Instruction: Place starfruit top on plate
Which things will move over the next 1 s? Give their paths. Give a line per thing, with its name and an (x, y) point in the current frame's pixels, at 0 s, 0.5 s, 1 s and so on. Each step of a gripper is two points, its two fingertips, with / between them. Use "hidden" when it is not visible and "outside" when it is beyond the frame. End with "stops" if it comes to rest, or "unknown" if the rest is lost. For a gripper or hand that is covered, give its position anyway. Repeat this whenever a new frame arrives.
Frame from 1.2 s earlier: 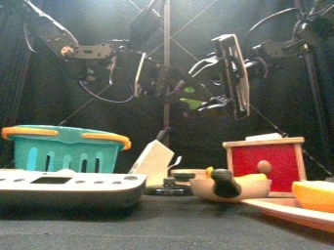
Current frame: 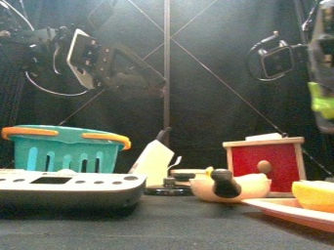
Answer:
left gripper: (165, 81)/(163, 94) (164, 85)/(161, 99) (163, 88)/(160, 101)

